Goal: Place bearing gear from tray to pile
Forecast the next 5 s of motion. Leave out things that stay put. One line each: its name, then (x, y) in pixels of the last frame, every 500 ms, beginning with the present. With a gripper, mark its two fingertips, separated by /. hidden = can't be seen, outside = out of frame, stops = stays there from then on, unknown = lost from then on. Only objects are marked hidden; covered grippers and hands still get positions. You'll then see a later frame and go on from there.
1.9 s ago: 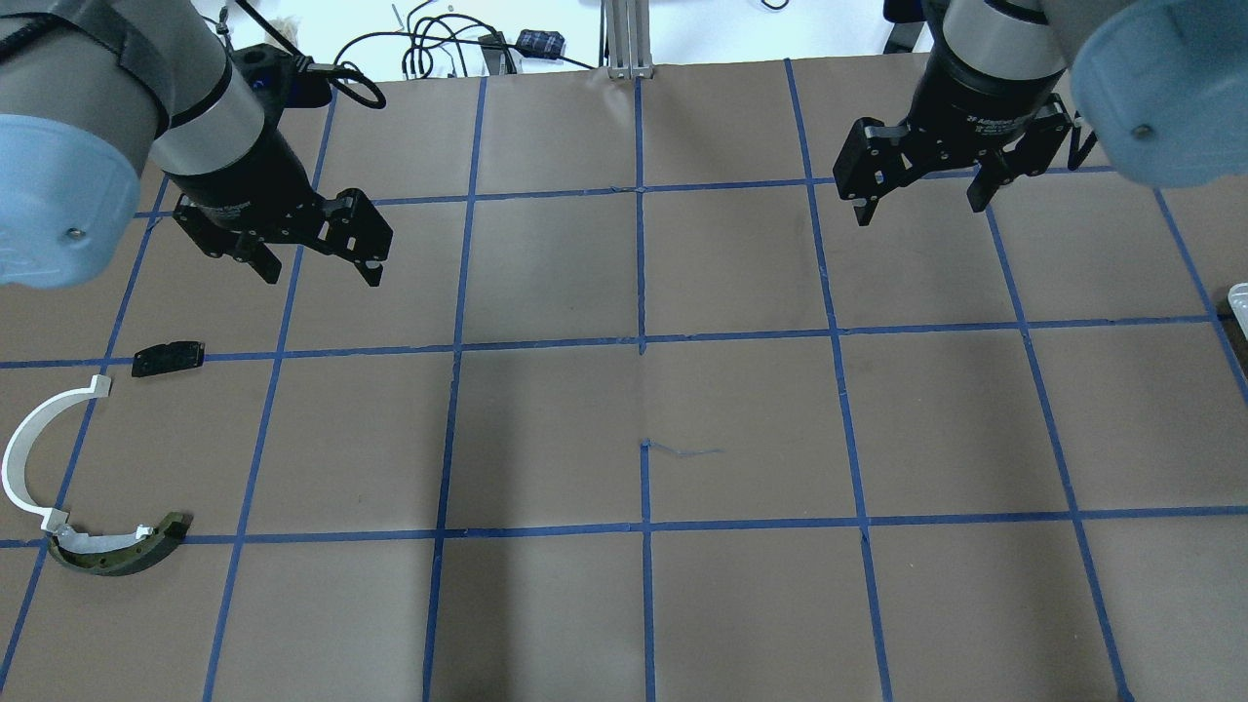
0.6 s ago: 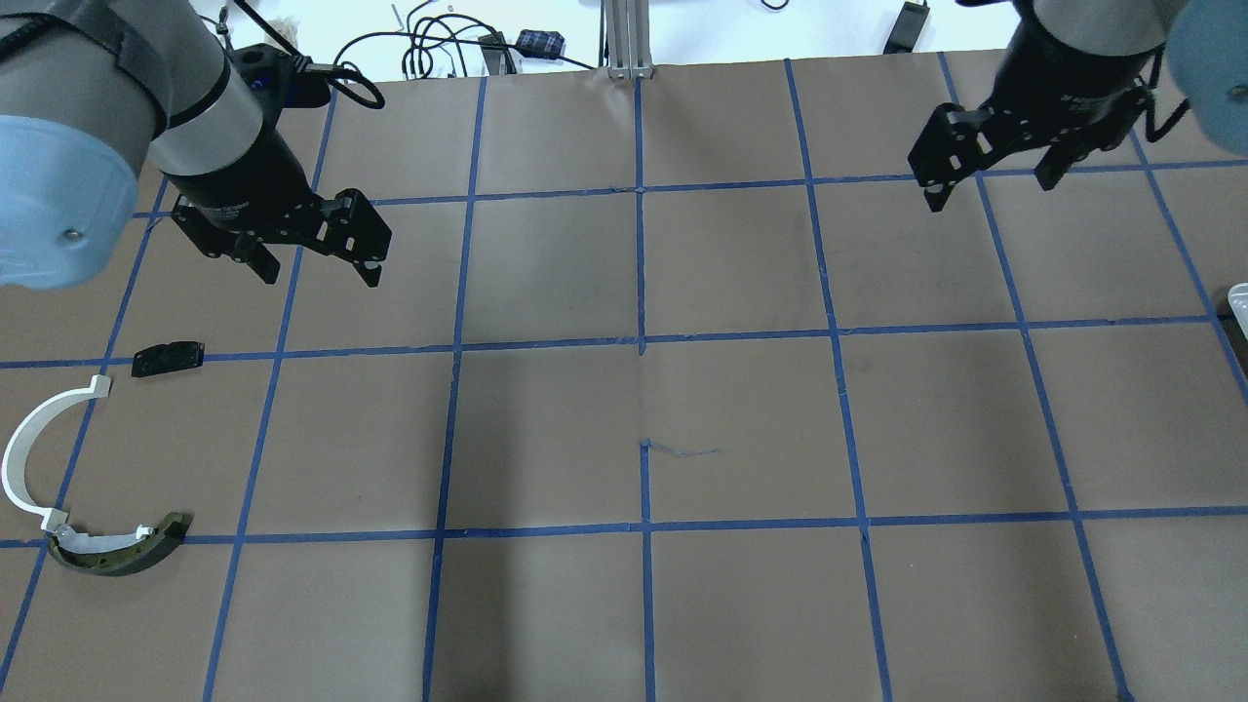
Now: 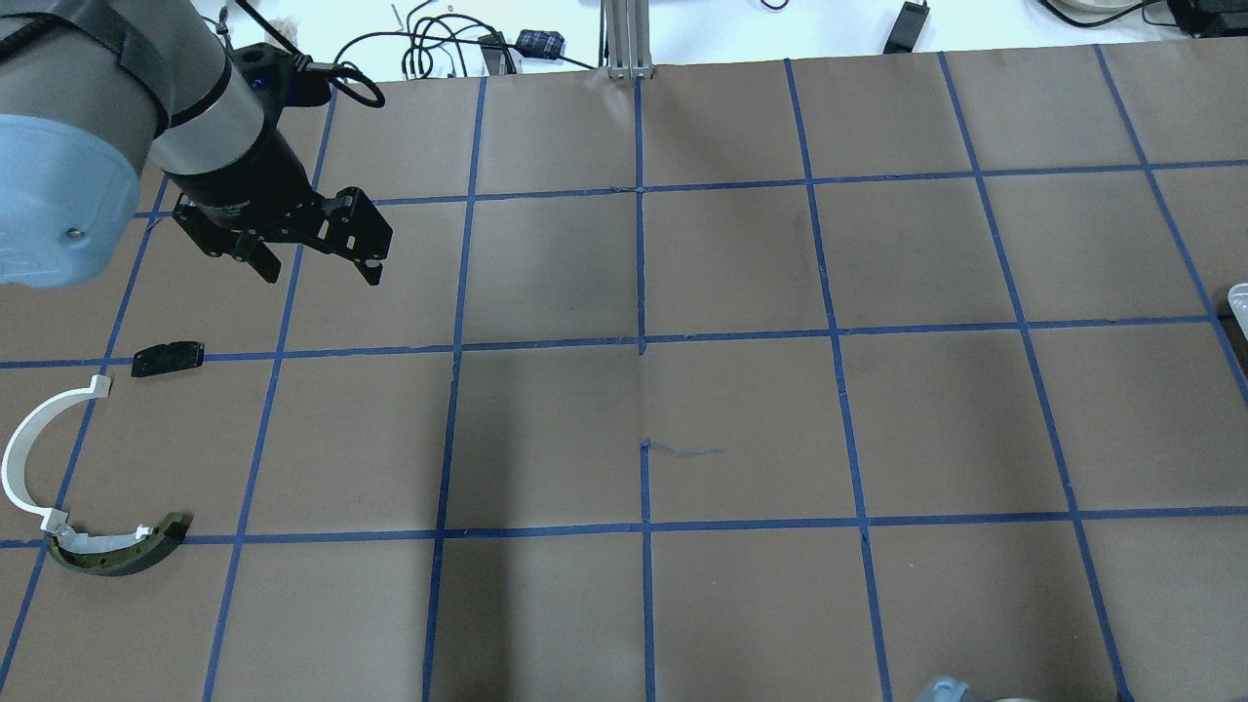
small black bearing gear: hidden hidden hidden hidden hidden hidden hidden hidden hidden (999, 256) (763, 330)
robot's right gripper: outside outside outside outside outside outside outside outside outside (967, 212)/(985, 205) (668, 299)/(687, 299)

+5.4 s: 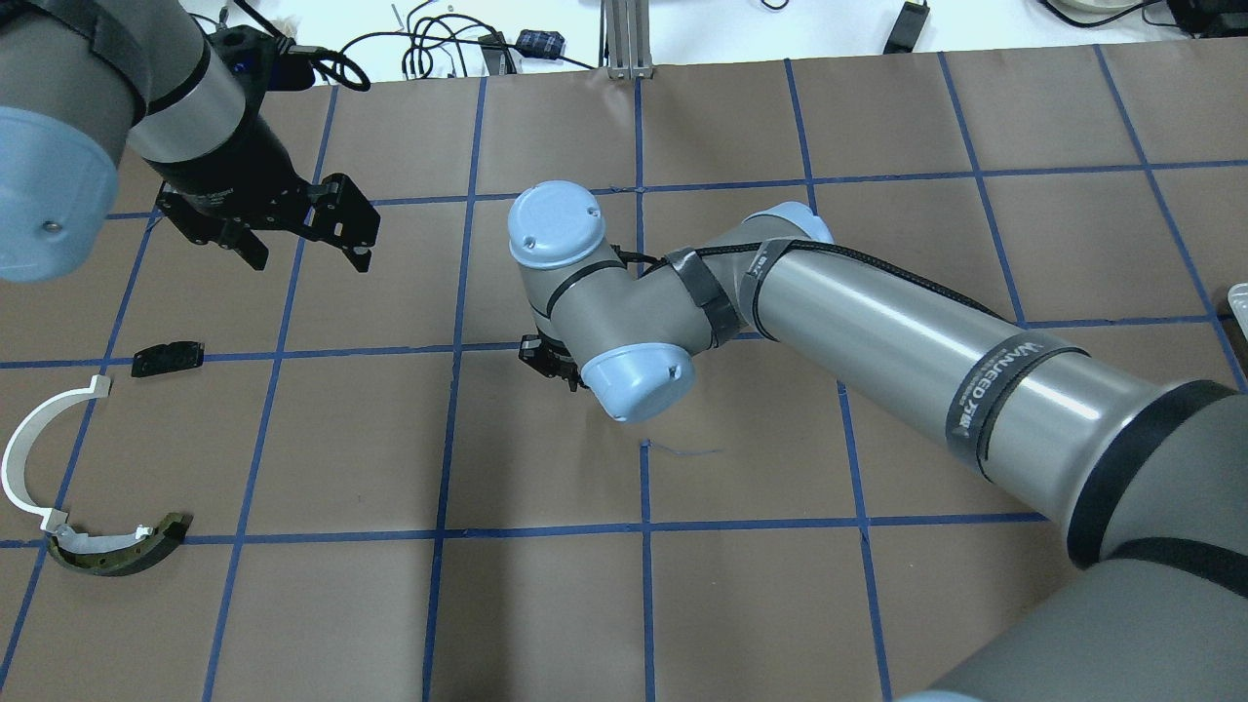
small black bearing gear: (583, 386) (583, 386) (583, 386) (583, 386) (583, 386) (583, 386) (583, 386) (583, 386) (583, 386) (580, 384) (562, 357)
robot's left gripper: (272, 264)/(365, 265) (274, 264)/(367, 264) (323, 278)/(411, 279) (455, 295)/(533, 302) (523, 330)/(592, 342) (542, 351)/(607, 364) (546, 363)/(606, 375) (549, 369)/(602, 380) (554, 376)/(601, 386) (571, 383)/(588, 386) (563, 362)/(580, 365)
robot's right gripper: (587, 388)/(606, 390) (643, 313)/(693, 318) (920, 233)/(1001, 226) (1238, 267)/outside outside outside outside outside outside outside outside

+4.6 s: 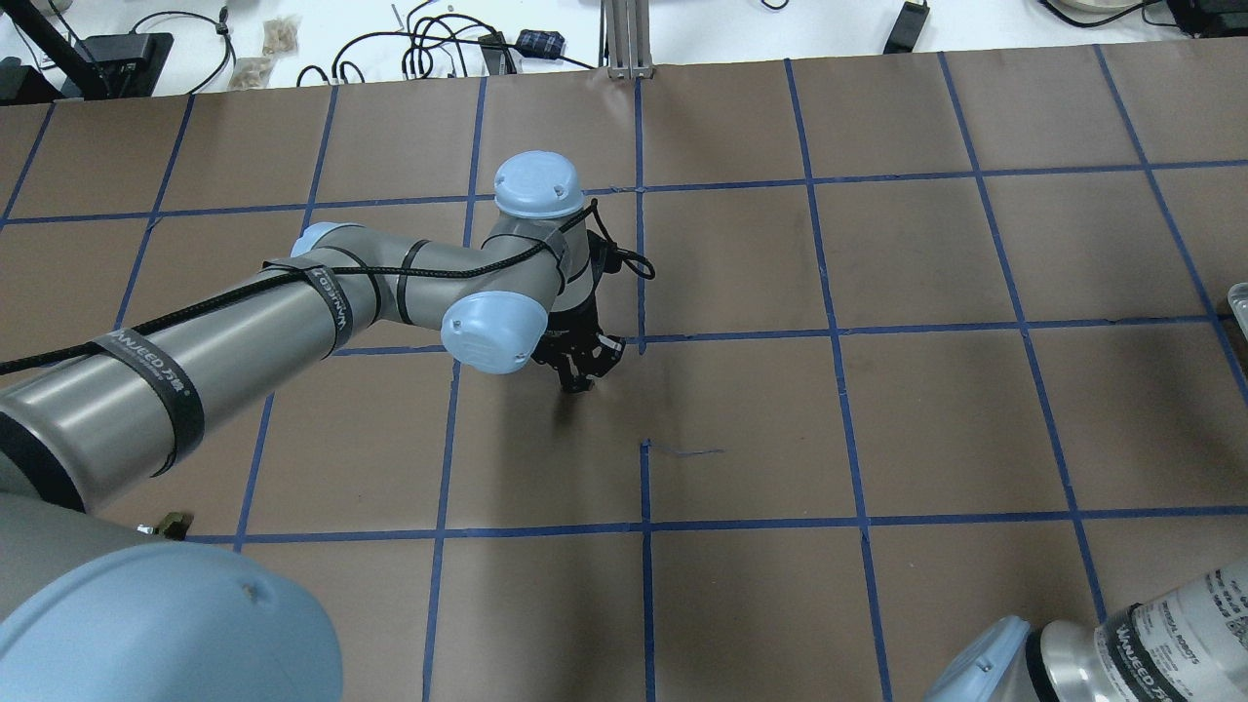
small black bearing gear: (579, 384) (560, 354) (399, 338) (222, 324) (152, 380) (121, 418) (122, 431) (129, 439) stops
small black bearing gear: hidden hidden hidden hidden (729, 255) (590, 318) (524, 365) stops
robot's left gripper: (571, 382)/(588, 386) (559, 357)/(576, 361) (419, 303)/(437, 304) (224, 325)/(243, 323) (127, 390)/(145, 387) (119, 424)/(138, 420) (120, 434)/(138, 430) (107, 433)/(153, 424) (135, 363)/(203, 354) (307, 273)/(375, 276) (460, 295)/(527, 305)
robot's right gripper: outside outside outside outside (870, 224)/(890, 223) (581, 330)/(599, 336) (526, 366)/(548, 374) (635, 272)/(706, 288) (854, 171)/(948, 174) (827, 254)/(932, 250) (871, 217)/(981, 208)

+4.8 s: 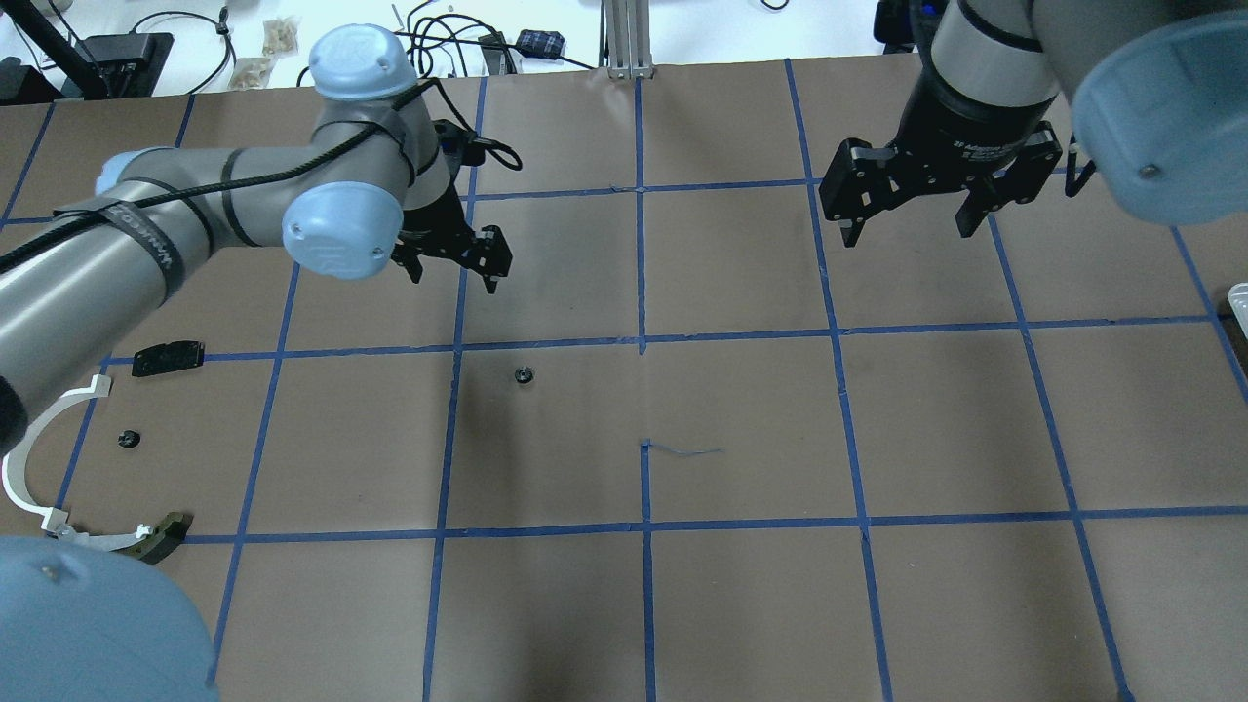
small black bearing gear: (523, 374) (523, 374) (523, 374) (523, 374) (523, 374) (521, 376) (482, 354) (360, 326) (190, 350) (138, 400) (139, 417)
robot's left gripper: (418, 281)/(486, 289) (489, 331)/(554, 343) (492, 354)/(555, 366) (492, 360)/(554, 373) (496, 366)/(549, 377) (511, 377)/(534, 381) (506, 367)/(522, 370) (354, 314)/(372, 313) (173, 360)/(191, 359) (135, 410)/(152, 407) (137, 425)/(154, 423)
robot's right gripper: (850, 242)/(957, 232) (914, 188)/(1027, 183) (921, 170)/(1032, 167) (907, 161)/(1014, 154) (909, 160)/(1015, 152) (909, 160)/(1016, 151) (894, 154)/(1000, 145) (881, 164)/(986, 153) stops

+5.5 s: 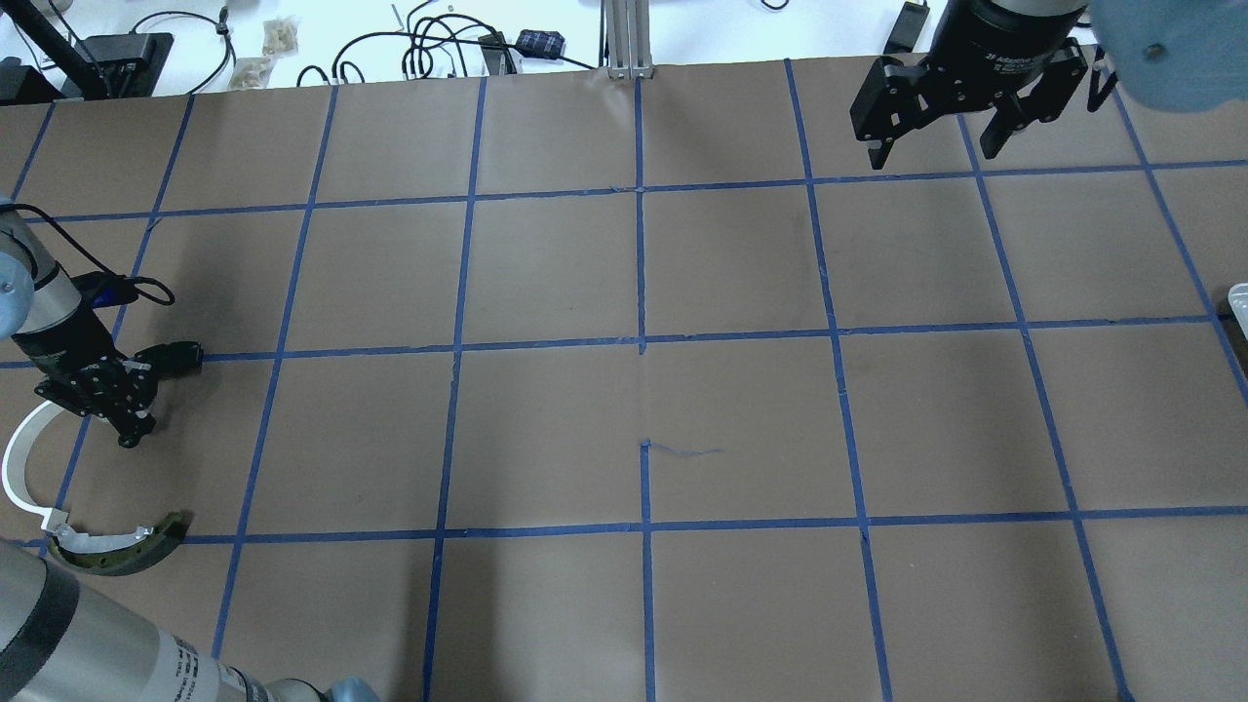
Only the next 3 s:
robot's left gripper: (136, 436)/(153, 434) (122, 437)/(163, 432) (103, 412)/(172, 404) (176, 297)/(247, 293) (238, 237)/(322, 231) (296, 249)/(390, 246) (301, 277)/(395, 276)

